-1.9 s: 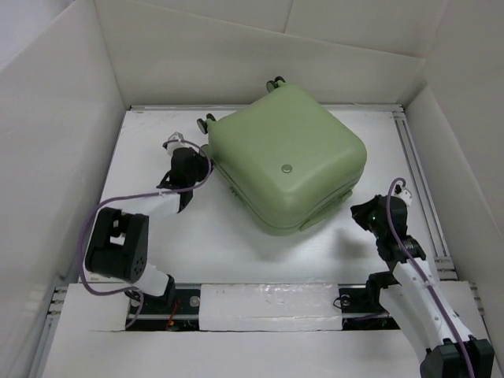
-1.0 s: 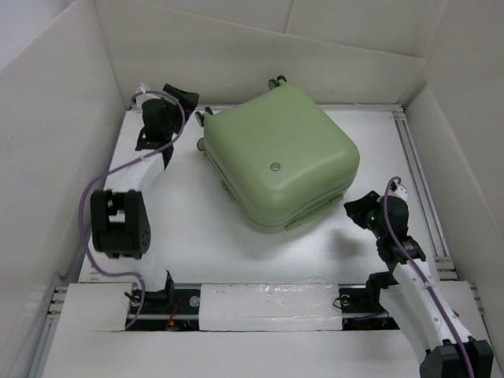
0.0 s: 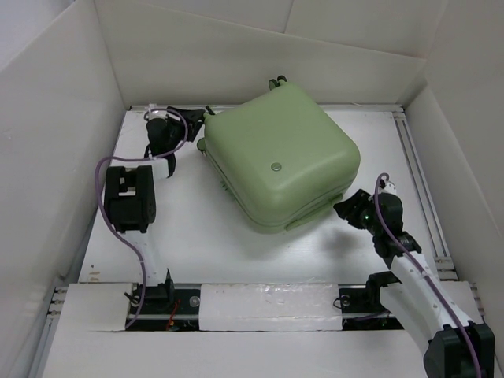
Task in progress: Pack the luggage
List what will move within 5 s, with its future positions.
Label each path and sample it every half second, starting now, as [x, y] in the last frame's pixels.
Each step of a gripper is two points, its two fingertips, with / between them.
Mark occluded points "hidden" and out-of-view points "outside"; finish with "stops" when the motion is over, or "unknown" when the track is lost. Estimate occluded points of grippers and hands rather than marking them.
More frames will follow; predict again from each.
green hard-shell suitcase: [279, 156] [279, 156] [276, 156] [265, 158] [266, 153] [275, 151] [283, 150] stops
robot's left gripper: [202, 122]/[205, 111] [211, 120]/[216, 103] [213, 113]/[216, 103] [190, 139]/[192, 129] [221, 188]/[227, 182] [260, 200]/[269, 200] [260, 196]/[279, 199] [194, 167]/[213, 154] [191, 167]/[208, 151] [204, 164]/[218, 152] [201, 152]/[213, 140]
robot's right gripper: [335, 205]/[343, 210] [333, 206]/[342, 210] [332, 201]/[342, 206] [329, 165]/[332, 167] [290, 122]/[303, 123] [298, 223]/[298, 223] [300, 221]/[307, 220] [294, 222]/[303, 220] [300, 213]/[310, 212] [297, 212]/[300, 212] [295, 213]/[297, 212]

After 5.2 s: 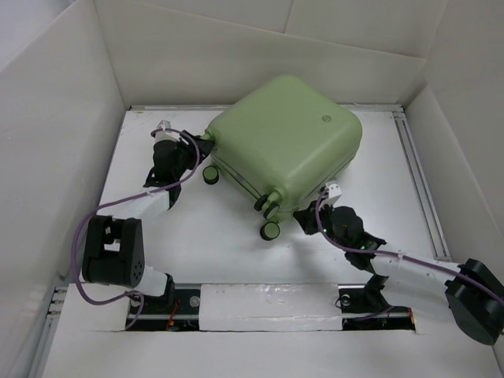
green hard-shell suitcase: [281, 148] [283, 150] [284, 161] [284, 161] [287, 148] [287, 145] [287, 145] [288, 145] [290, 147] [289, 146] [290, 142]
robot's left gripper: [204, 150]/[213, 142] [208, 158]/[217, 151] [236, 173]/[237, 173] [252, 211]/[270, 224] [266, 202]/[290, 215] [271, 194]/[295, 205] [284, 194]/[296, 200] [286, 193]/[298, 199] [293, 200]/[305, 205] [289, 197]/[300, 201] [290, 193]/[301, 197]
robot's right gripper: [295, 212]/[295, 212] [295, 217]/[295, 217] [279, 239]/[279, 239] [287, 233]/[287, 233] [313, 210]/[313, 210] [310, 211]/[316, 211] [305, 210]/[312, 209] [306, 211]/[306, 211] [298, 223]/[298, 223] [275, 215]/[275, 215] [276, 214]/[285, 217]

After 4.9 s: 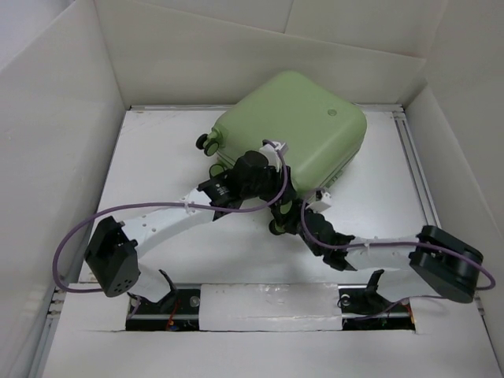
green hard-shell suitcase: [287, 140] [303, 153] [303, 151] [303, 151] [303, 151] [303, 151] [304, 151] [301, 148] [293, 138] [296, 141] [296, 142]
robot's left gripper: [286, 190]/[298, 194] [299, 197]/[324, 208] [200, 160]/[219, 148] [205, 155]/[223, 145] [210, 137]/[231, 134] [219, 135]/[233, 136] [223, 141]/[232, 142] [225, 141]/[233, 142] [236, 161]/[243, 161] [236, 179]/[238, 179] [231, 182]/[246, 183]
robot's right gripper: [271, 210]/[278, 213] [286, 238]/[299, 238] [286, 246]/[301, 243] [274, 249]/[288, 241] [279, 220]/[295, 212] [322, 184]/[341, 186] [345, 175]/[364, 181] [337, 179]/[343, 180] [300, 144]/[304, 144] [312, 163]/[316, 161] [340, 210]/[343, 211]

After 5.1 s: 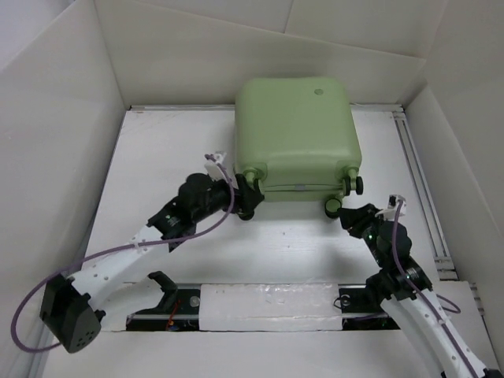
green hard-shell suitcase: [296, 142] [296, 141] [297, 140] [297, 139] [296, 139] [285, 142] [282, 140] [281, 134] [282, 131] stops
robot's left gripper: [244, 192]/[263, 195] [241, 198]/[266, 200] [237, 186]/[264, 188] [244, 181]/[268, 182] [245, 180]/[265, 180] [231, 181]/[249, 179] [227, 178]/[245, 176] [219, 165]/[236, 160] [221, 160]/[237, 155] [224, 159]/[240, 154] [225, 161]/[241, 156]
robot's right gripper: [339, 208]/[345, 211] [334, 199]/[343, 203] [332, 192]/[341, 196] [332, 186]/[339, 190] [341, 183]/[348, 188] [332, 183]/[340, 188] [329, 184]/[338, 188] [313, 182]/[324, 184] [288, 218]/[300, 210] [313, 204]/[326, 208] [304, 195]/[315, 196]

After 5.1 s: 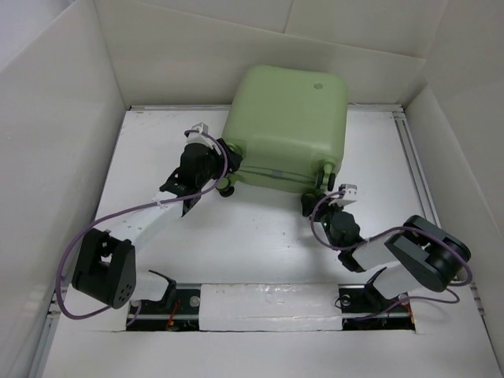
green hard-shell suitcase: [285, 131] [285, 132] [287, 133] [294, 136] [295, 140] [295, 141] [292, 138] [279, 124] stops
robot's left gripper: [225, 162]/[241, 157] [226, 164]/[241, 159] [228, 167]/[243, 163] [246, 175]/[262, 174] [254, 184]/[268, 183] [231, 154]/[233, 153] [250, 180]/[272, 184] [248, 184]/[257, 185] [231, 173]/[250, 172] [241, 186]/[257, 188] [243, 185]/[257, 188]
robot's right gripper: [303, 195]/[314, 196] [312, 188]/[324, 192] [311, 188]/[312, 189] [269, 202]/[269, 202] [246, 232]/[246, 232] [314, 203]/[322, 206] [328, 192]/[344, 203] [288, 185]/[301, 189] [299, 187]/[312, 191] [323, 169]/[332, 172] [328, 156]/[337, 161]

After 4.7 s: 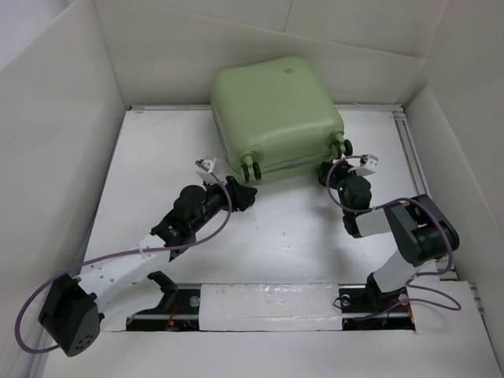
green hard-shell suitcase: [276, 122] [276, 120] [276, 120] [276, 120] [276, 120] [276, 120] [267, 132] [257, 145] stops
robot's left gripper: [242, 186]/[256, 188] [243, 186]/[256, 189] [242, 184]/[253, 187] [243, 200]/[262, 202] [230, 200]/[256, 198] [240, 193]/[255, 190] [222, 209]/[236, 207] [213, 223]/[228, 221] stops
robot's right gripper: [324, 162]/[334, 166] [326, 152]/[334, 156] [328, 153]/[328, 153] [311, 167]/[318, 170] [305, 195]/[316, 197] [302, 212]/[314, 214] [305, 211]/[317, 213] [312, 205]/[323, 206] [316, 190]/[327, 191] [307, 187]/[315, 185] [308, 185]/[308, 185]

